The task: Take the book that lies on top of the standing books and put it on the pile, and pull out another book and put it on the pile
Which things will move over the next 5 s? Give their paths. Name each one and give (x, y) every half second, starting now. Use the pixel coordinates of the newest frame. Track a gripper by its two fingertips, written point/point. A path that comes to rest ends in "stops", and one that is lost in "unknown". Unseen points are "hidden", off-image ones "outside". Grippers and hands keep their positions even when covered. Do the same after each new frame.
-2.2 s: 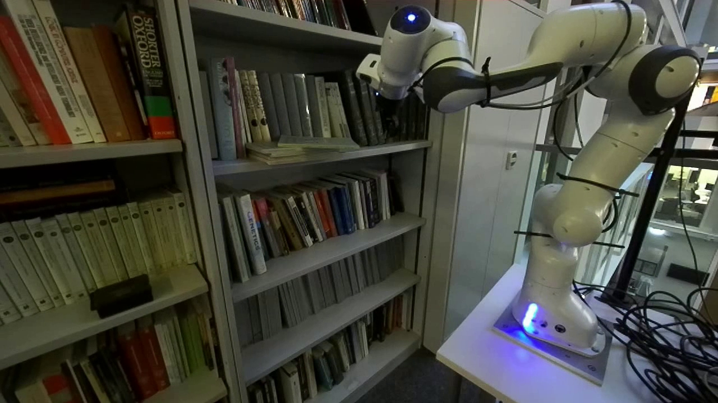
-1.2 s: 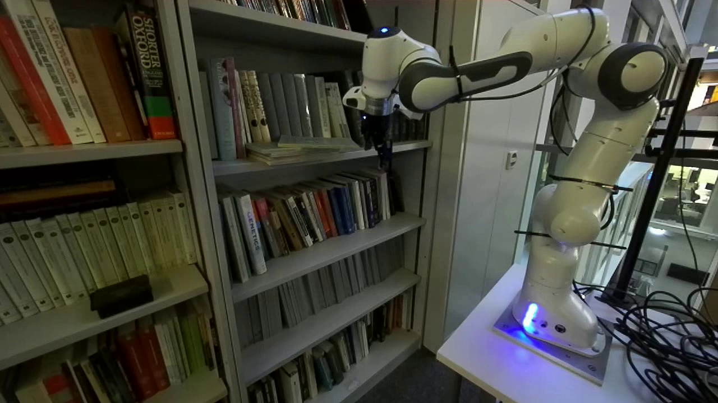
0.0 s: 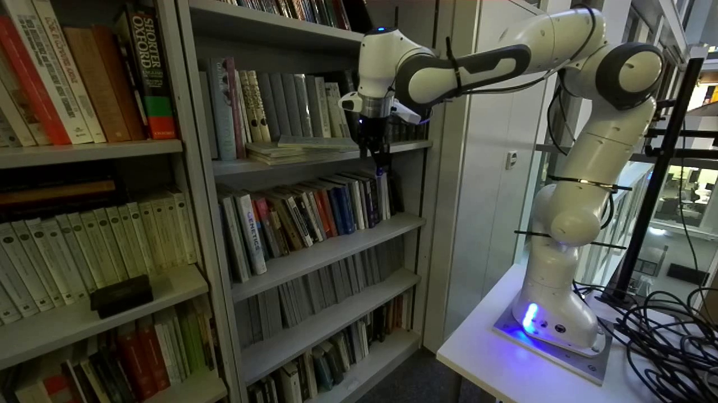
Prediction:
gripper: (363, 160)/(377, 175) (354, 158)/(367, 174) (354, 156)/(366, 172) (356, 150)/(368, 167) (356, 146)/(369, 164) (350, 143)/(363, 162) (350, 141)/(362, 160) (350, 140)/(360, 160) (355, 137)/(362, 158) (364, 133)/(371, 153) (366, 137)/(373, 157)

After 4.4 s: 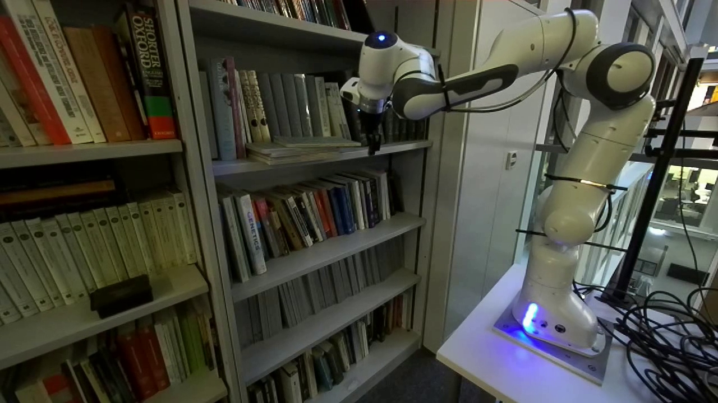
gripper: (363, 132)/(370, 153) (366, 136)/(373, 156) (365, 143)/(373, 162) (360, 143)/(368, 163) (355, 139)/(362, 158) (354, 139)/(362, 159) (355, 127)/(362, 151) (355, 124)/(361, 149) (343, 123)/(348, 149) stops

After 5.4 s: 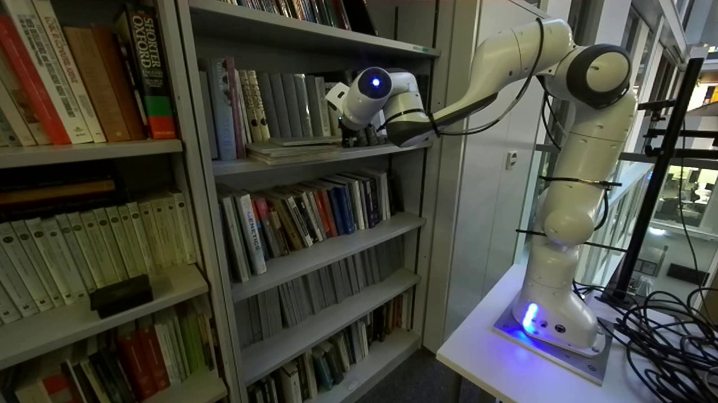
thin grey book: (306, 140) (300, 140) (292, 139) (286, 140) stops
gripper: (340, 126)/(342, 143) (325, 137)/(325, 140) (311, 136)/(311, 139) (310, 136)/(311, 140) (309, 134)/(312, 151) (308, 124)/(315, 152) (321, 142)/(336, 167) (330, 157)/(348, 177) (326, 162)/(343, 181) (317, 156)/(333, 176) (315, 162)/(333, 181)

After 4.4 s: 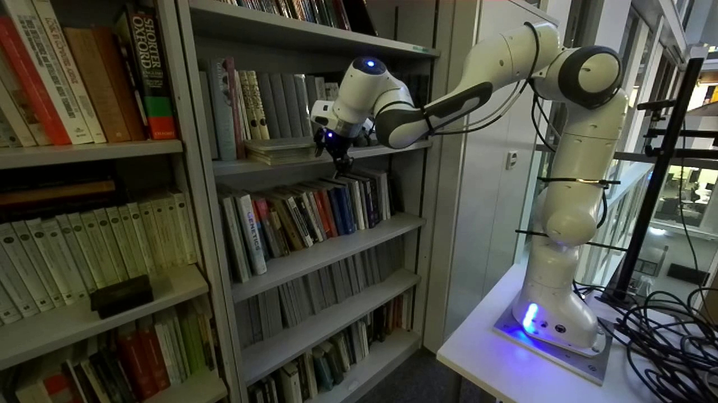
gripper: (318, 155)/(334, 176) (315, 161)/(333, 180) (313, 163)/(332, 181) (313, 160)/(332, 179) (314, 155)/(331, 174) (310, 158)/(329, 177) (299, 154)/(318, 174) (298, 146)/(312, 169) (299, 146)/(311, 169) (300, 135)/(312, 158) (330, 89)/(334, 116)

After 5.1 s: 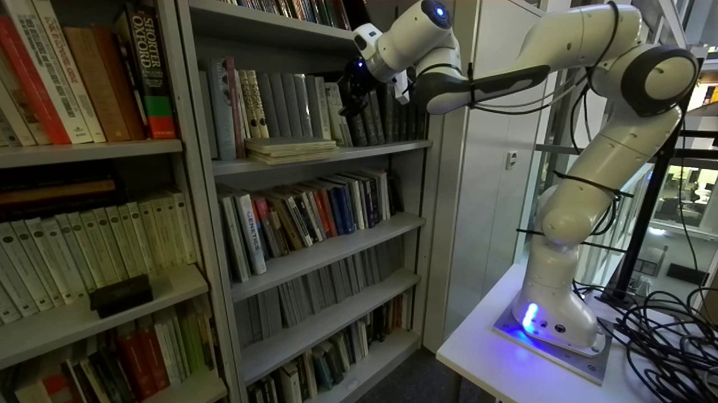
gripper: (339, 85)/(340, 112) (347, 105)/(339, 128) (346, 106)/(337, 128) (366, 103)/(352, 121) (363, 121)/(350, 130) (363, 112)/(349, 117) (365, 109)/(348, 114) (359, 107)/(340, 112) (361, 104)/(344, 106) (382, 86)/(364, 89) (380, 91)/(361, 95)

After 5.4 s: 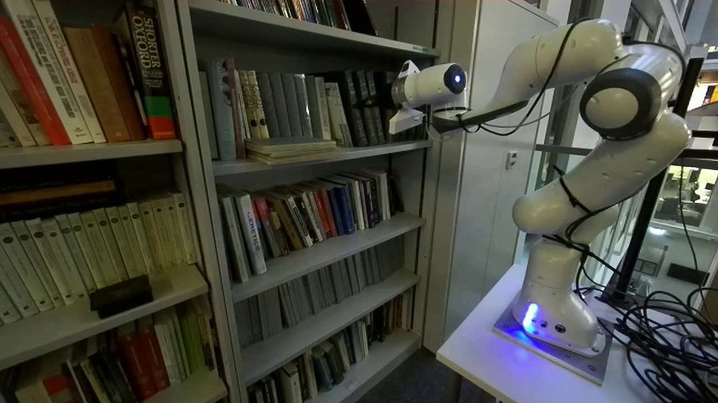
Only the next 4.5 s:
gripper: (371, 101)/(353, 106) (358, 109)/(340, 115) (354, 111)/(335, 117) (350, 106)/(331, 112) (342, 101)/(321, 106) stops

